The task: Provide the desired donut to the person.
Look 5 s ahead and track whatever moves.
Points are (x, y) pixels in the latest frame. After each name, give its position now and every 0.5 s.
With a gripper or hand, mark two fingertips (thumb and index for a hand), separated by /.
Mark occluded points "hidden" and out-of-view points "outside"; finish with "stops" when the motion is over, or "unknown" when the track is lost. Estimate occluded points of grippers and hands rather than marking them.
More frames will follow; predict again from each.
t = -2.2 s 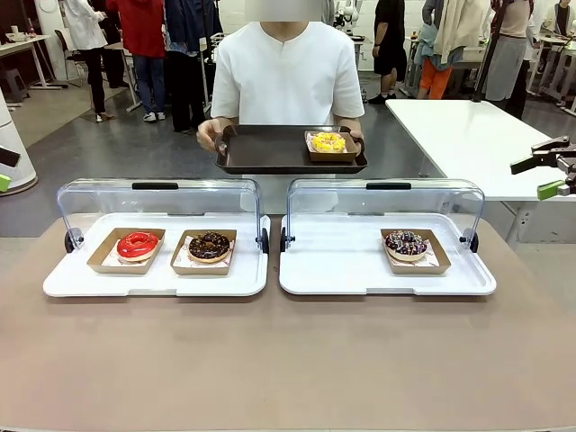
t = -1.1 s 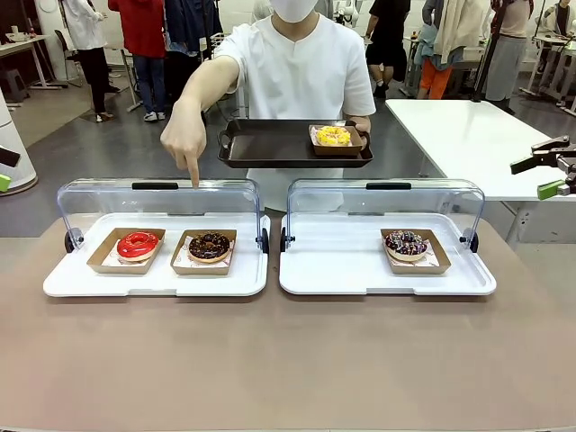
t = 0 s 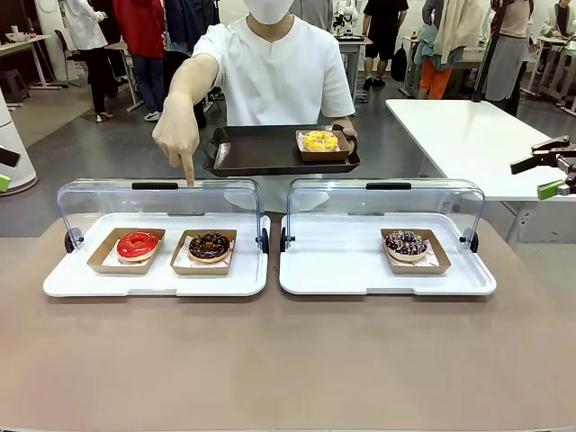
hand on the left: (193, 153)/(191, 186) (196, 151)/(199, 184) (200, 153)/(202, 184) (204, 155)/(206, 185) (203, 152)/(205, 182) (204, 151)/(205, 180) (204, 151)/(206, 181) (203, 153)/(204, 183) (203, 153)/(205, 184) (204, 151)/(207, 181) (206, 150)/(209, 180)
robot's left gripper: (8, 185)/(19, 162) (14, 195)/(36, 166) (61, 225)/(87, 195) (131, 263)/(144, 229) (144, 269)/(156, 236) (144, 269)/(157, 236) (149, 272)/(163, 240) (169, 278)/(184, 250) (173, 282)/(188, 254) (171, 285)/(185, 258) (178, 278)/(182, 270)

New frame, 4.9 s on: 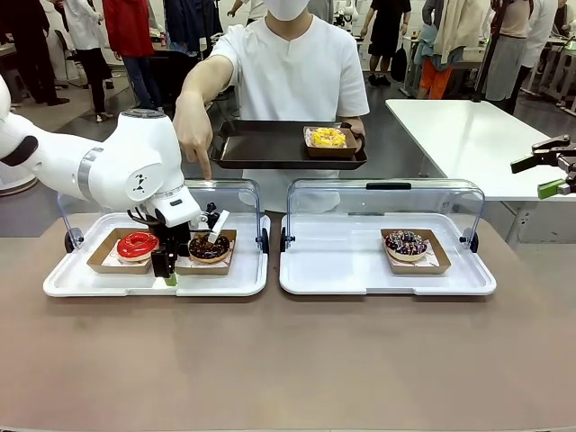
chocolate donut in paper box: (205, 251) (205, 251) (206, 252) (208, 252) (203, 247) (189, 237) (181, 213) stops
black serving tray: (288, 144) (287, 143) (289, 142) (292, 142) (289, 145) (287, 142) (285, 140) (285, 140) (286, 139) (283, 145) (278, 154)
hand on the left: (206, 150)/(209, 180) (207, 149)/(210, 178) (209, 147)/(212, 176) (202, 128)/(196, 137) (227, 126)/(218, 144) (226, 124)/(216, 142) (225, 123)/(215, 141) (224, 123)/(215, 140) (223, 123)/(214, 139) (213, 123)/(204, 141) (207, 129)/(194, 148)
robot's left gripper: (176, 280)/(182, 268) (180, 275)/(182, 271) (181, 274)/(182, 273) (183, 272)/(183, 272) (174, 260)/(175, 260) (153, 251)/(153, 250) (139, 224)/(139, 223) stops

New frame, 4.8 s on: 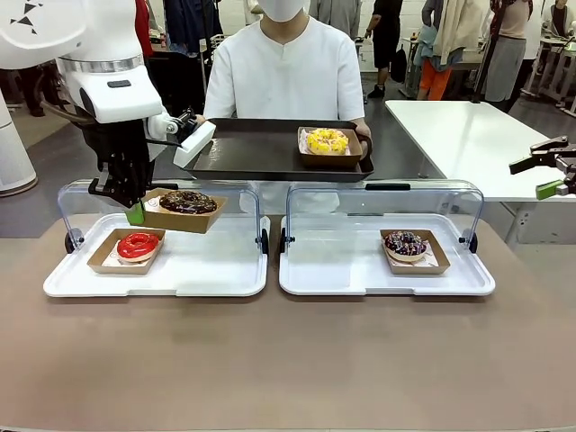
chocolate donut in paper box: (181, 210) (181, 210) (179, 200) (177, 177) (175, 154) (177, 133) (198, 120) (221, 110) (228, 120) (228, 137) (231, 144)
hand on the left: (206, 124)/(196, 142) (207, 132)/(193, 152) (206, 133)/(192, 153) (205, 133)/(191, 154) (205, 133)/(191, 153) (204, 133)/(190, 152) (204, 133)/(190, 153) (204, 133)/(190, 153) (203, 133)/(189, 153) stops
robot's left gripper: (138, 220)/(139, 219) (138, 220)/(139, 219) (138, 218)/(138, 218) (125, 177)/(125, 176) (124, 148)/(125, 147) (128, 150)/(129, 149) (161, 124)/(162, 123) (189, 116)/(190, 116) (202, 124)/(203, 124) (204, 143)/(204, 142) (201, 152)/(210, 139)

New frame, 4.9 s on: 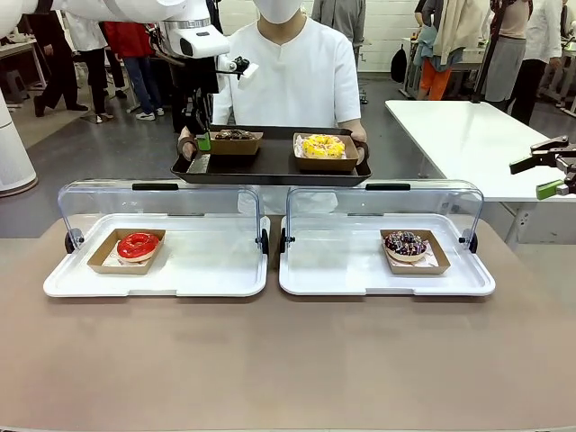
chocolate donut in paper box: (231, 142) (230, 149) (229, 149) (229, 149) (227, 148) (226, 148) (225, 148) (235, 141) (274, 137) (337, 132) (388, 127)
black serving tray: (272, 156) (272, 158) (270, 158) (270, 157) (269, 156) (268, 156) (267, 156) (276, 147) (310, 141) (363, 131) (398, 125)
yellow donut in paper box: (325, 151) (325, 152) (323, 152) (322, 151) (321, 151) (320, 150) (320, 149) (322, 141) (349, 133) (390, 120) (408, 111)
hand on the left: (201, 136)/(189, 156) (201, 138)/(189, 158) (199, 138)/(187, 158) (198, 138)/(186, 158) (198, 137)/(186, 158) (197, 136)/(185, 158) (197, 136)/(184, 158) (207, 131)/(198, 151) (236, 130)/(239, 148) (296, 129)/(311, 145) (356, 129)/(372, 142)
hand on the right: (352, 136)/(360, 158) (352, 137)/(360, 159) (349, 136)/(357, 159) (348, 135)/(356, 158) (347, 134)/(355, 158) (346, 134)/(354, 157) (345, 133)/(353, 156) (345, 126)/(354, 146) (361, 119)/(372, 134) (387, 109)/(397, 121) (374, 107)/(384, 114)
robot's left gripper: (202, 152)/(209, 141) (200, 152)/(211, 137) (200, 152)/(212, 136) (200, 151)/(213, 134) (160, 144)/(179, 124) (98, 183)/(121, 150) (97, 187)/(120, 154) (98, 187)/(120, 153) (44, 169)/(67, 137) outside outside/(15, 171)

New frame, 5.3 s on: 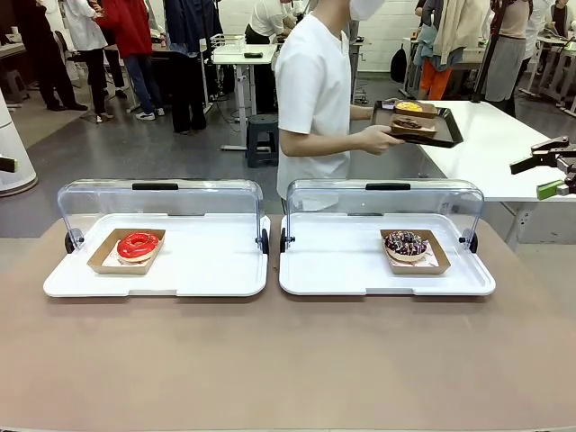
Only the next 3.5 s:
chocolate donut in paper box: (413, 127) (466, 134) (493, 143) (504, 153) (500, 158) stops
black serving tray: (415, 123) (461, 129) (484, 137) (495, 148) (493, 153) stops
yellow donut in paper box: (415, 110) (450, 116) (470, 124) (482, 135) (480, 140) stops
hand on the left: (391, 130)/(404, 141) (452, 139)/(465, 150) (482, 151)/(496, 159) (506, 165)/(511, 172) stops
hand on the right: (379, 109)/(387, 116) (422, 110)/(417, 122) (445, 115)/(435, 127) (460, 125)/(448, 134) (458, 131)/(448, 138) stops

